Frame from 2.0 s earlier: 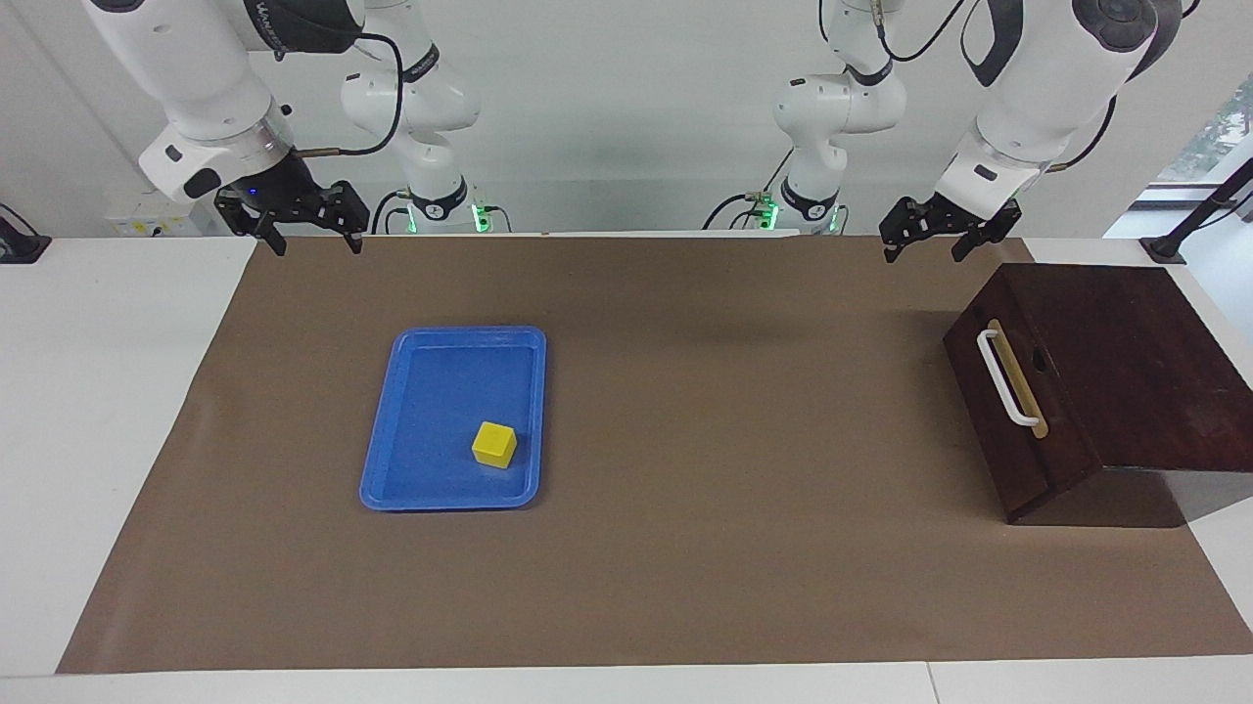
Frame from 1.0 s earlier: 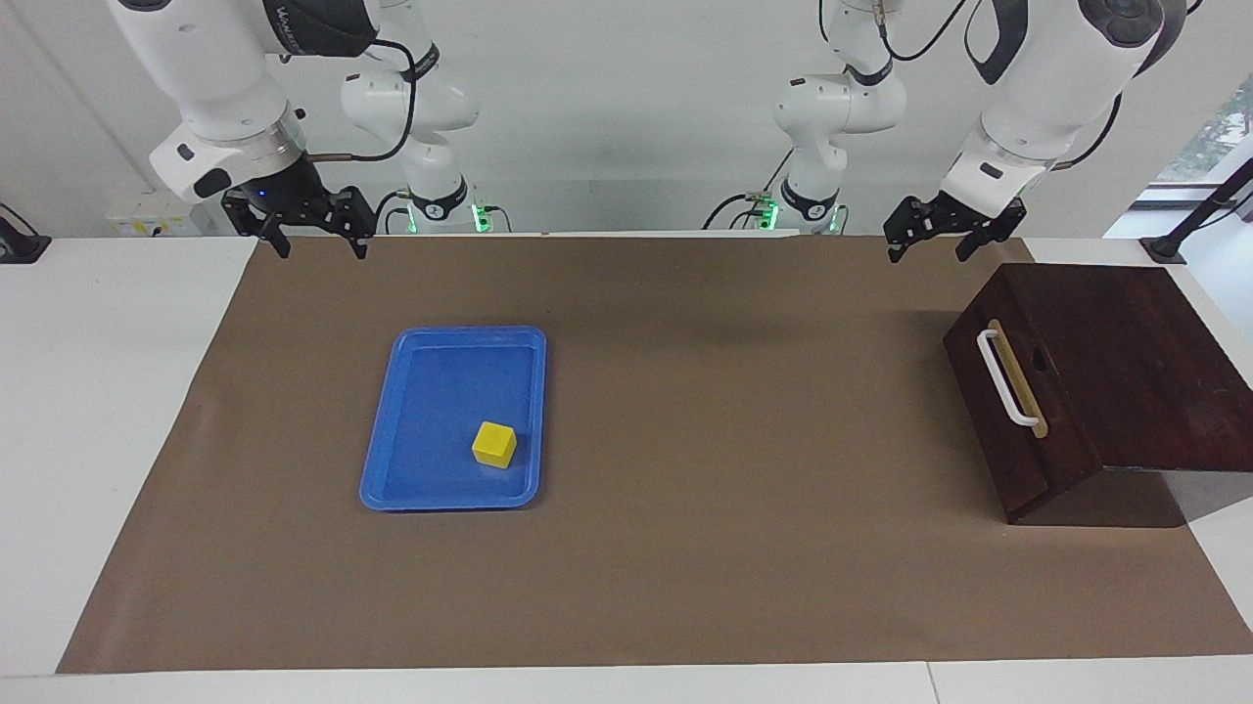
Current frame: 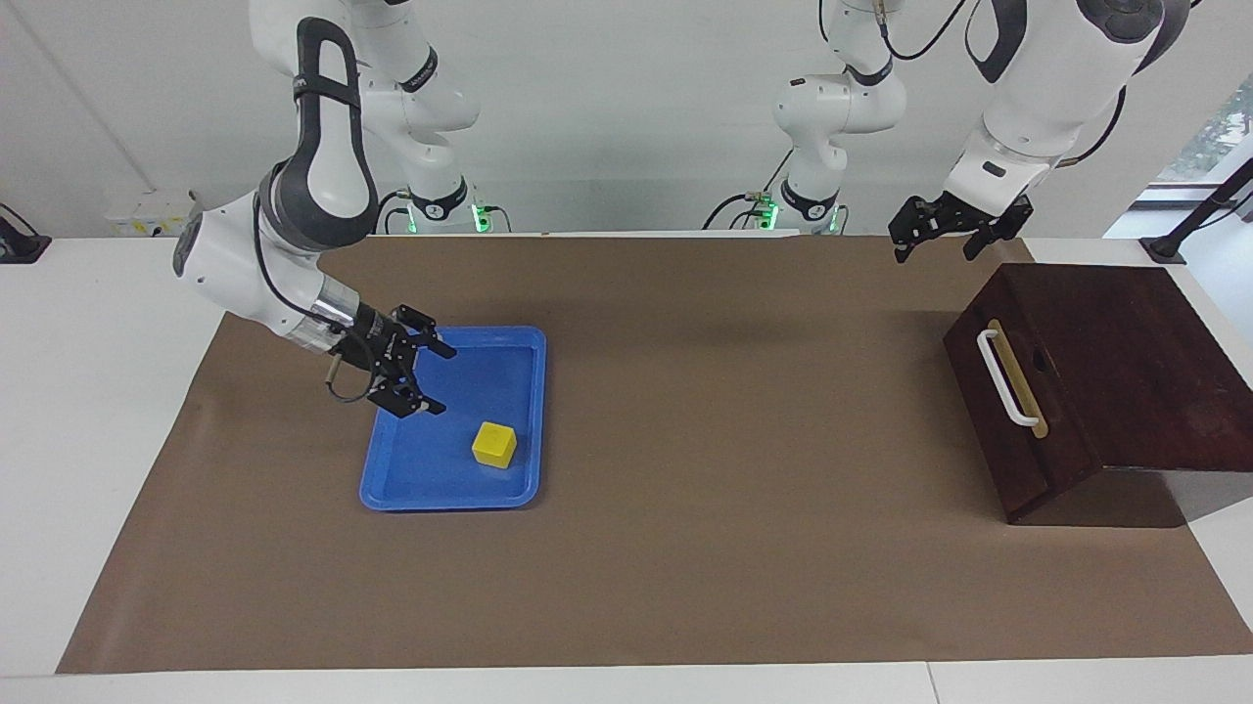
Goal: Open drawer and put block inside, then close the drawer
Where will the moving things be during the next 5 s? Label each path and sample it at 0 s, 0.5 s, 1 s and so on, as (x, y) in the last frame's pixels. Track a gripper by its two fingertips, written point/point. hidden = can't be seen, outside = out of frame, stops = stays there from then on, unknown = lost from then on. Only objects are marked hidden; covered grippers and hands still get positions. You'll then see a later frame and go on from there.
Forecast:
yellow block: (493, 444) (493, 444) (493, 444) (493, 444) (493, 444) (493, 444) (493, 444) (497, 442) (505, 436) (512, 393) (519, 362)
wooden drawer with white handle: (1067, 383) (1067, 383) (1067, 383) (1067, 383) (1067, 383) (1067, 383) (1067, 383) (1053, 383) (1018, 383) (995, 383) (989, 383)
robot's left gripper: (903, 257)/(967, 254) (901, 257)/(965, 254) (905, 266)/(970, 263) (916, 327)/(984, 320) (932, 366)/(998, 361) (962, 381)/(1028, 375) (952, 387)/(1017, 382) (937, 392)/(1000, 389) (888, 392)/(950, 395) (854, 385)/(914, 390) (868, 357)/(935, 357)
robot's right gripper: (453, 358)/(444, 409) (477, 400)/(461, 452) (504, 416)/(488, 467) (497, 415)/(482, 464) (496, 415)/(481, 464) (493, 415)/(477, 464) (491, 416)/(477, 465) (493, 429)/(484, 457) (499, 426)/(491, 455) (506, 377)/(506, 409) (510, 345)/(513, 376)

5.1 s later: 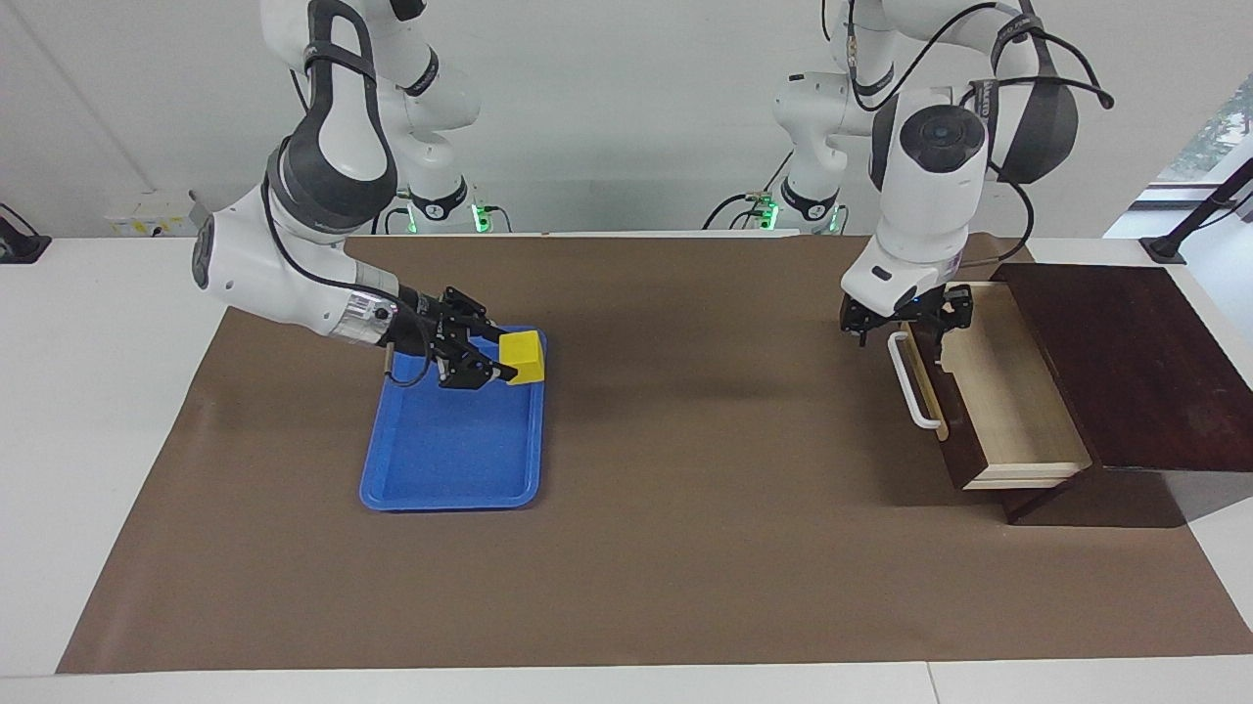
yellow block: (521, 356) (571, 354) (657, 350) (685, 344) stops
robot's left gripper: (865, 341)/(934, 339) (803, 340)/(848, 305) (768, 358)/(772, 306) (733, 378)/(725, 325) (721, 377)/(714, 325) (711, 367)/(704, 316) (709, 369)/(703, 319) (704, 368)/(698, 318) (699, 364)/(695, 331) (697, 363)/(693, 335) (698, 369)/(691, 341)
robot's right gripper: (511, 343)/(515, 374) (558, 340)/(561, 372) (644, 335)/(647, 365) (675, 330)/(679, 358) (675, 329)/(679, 358) (674, 330)/(677, 359) (674, 331)/(677, 360) (673, 331)/(677, 360) (673, 332)/(676, 360) (671, 334)/(674, 362) (664, 323)/(664, 374)

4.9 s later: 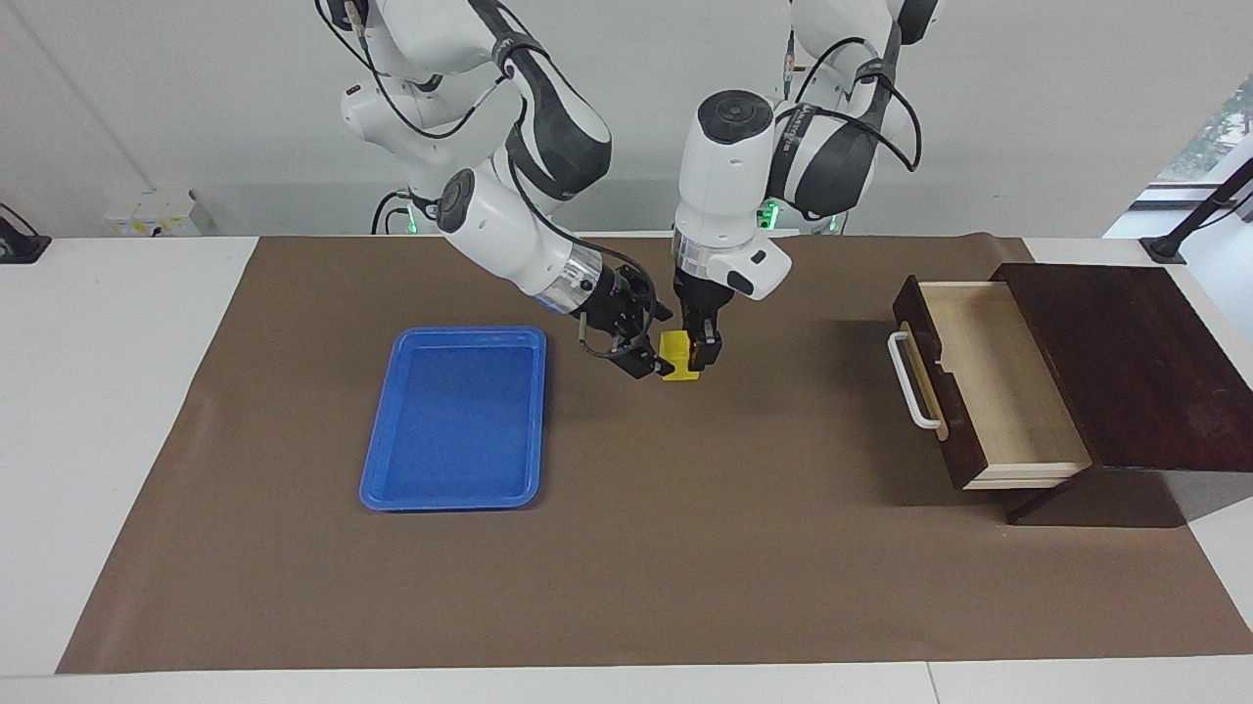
yellow block: (679, 356) (729, 350) (888, 350) (993, 355) (995, 381) (980, 384) (971, 377) (971, 377) (971, 377) (975, 376) (1024, 375)
wooden drawer with white handle: (989, 383) (989, 383) (989, 383) (989, 383) (989, 383) (989, 383) (989, 383) (989, 383) (989, 383) (992, 383) (1042, 383)
robot's left gripper: (696, 369)/(690, 341) (730, 364)/(726, 334) (902, 369)/(895, 335) (1024, 369)/(1013, 336) (1019, 400)/(1006, 368) (999, 400)/(987, 370) (989, 393)/(977, 362) (1004, 381)/(987, 329) (900, 375)/(898, 324) (919, 385)/(920, 334) (985, 389)/(978, 339)
robot's right gripper: (669, 322)/(671, 369) (581, 348)/(578, 401) (440, 336)/(468, 370) (340, 307)/(398, 316) (294, 248)/(363, 249) (274, 252)/(342, 253) (266, 246)/(337, 249) stops

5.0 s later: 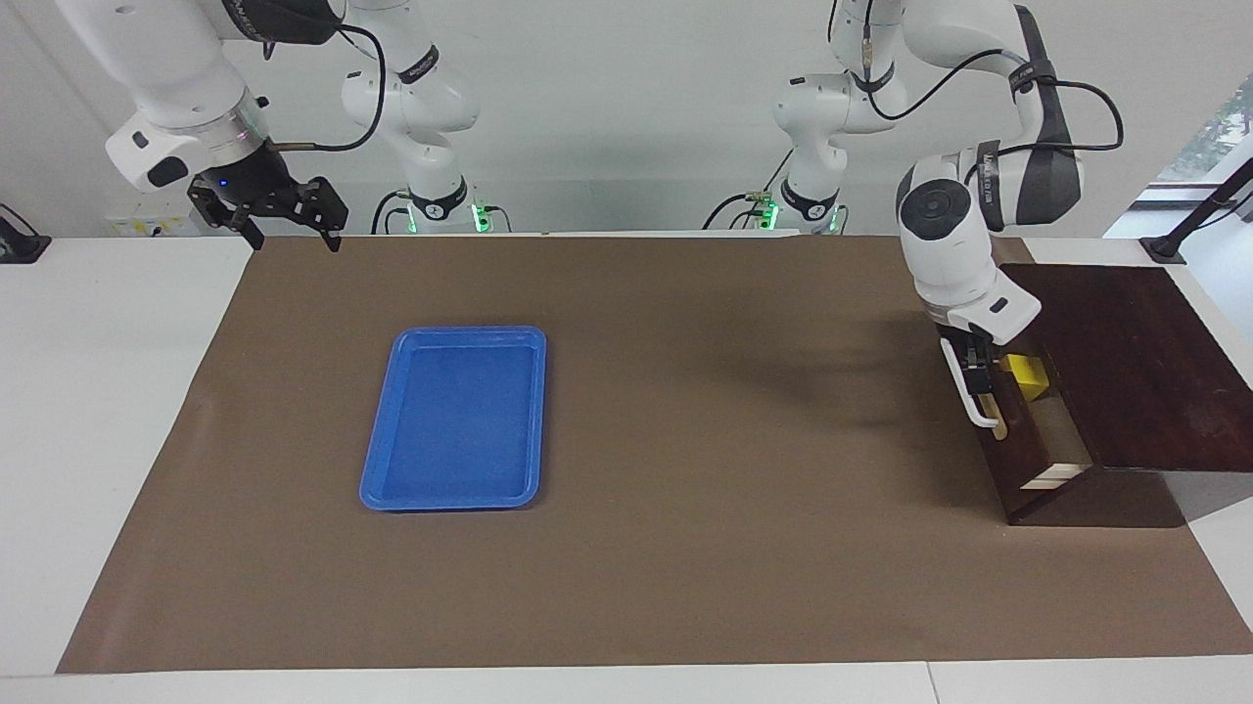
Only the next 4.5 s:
wooden drawer with white handle: (1042, 383) (1066, 383) stops
robot's left gripper: (985, 389)/(978, 339) (1027, 389)/(1017, 339) (976, 389)/(971, 338) (892, 338)/(907, 293) (899, 283)/(945, 253) (953, 270)/(1011, 256) (945, 275)/(1004, 264) (933, 286)/(993, 277) (908, 283)/(971, 280) (905, 282)/(968, 280)

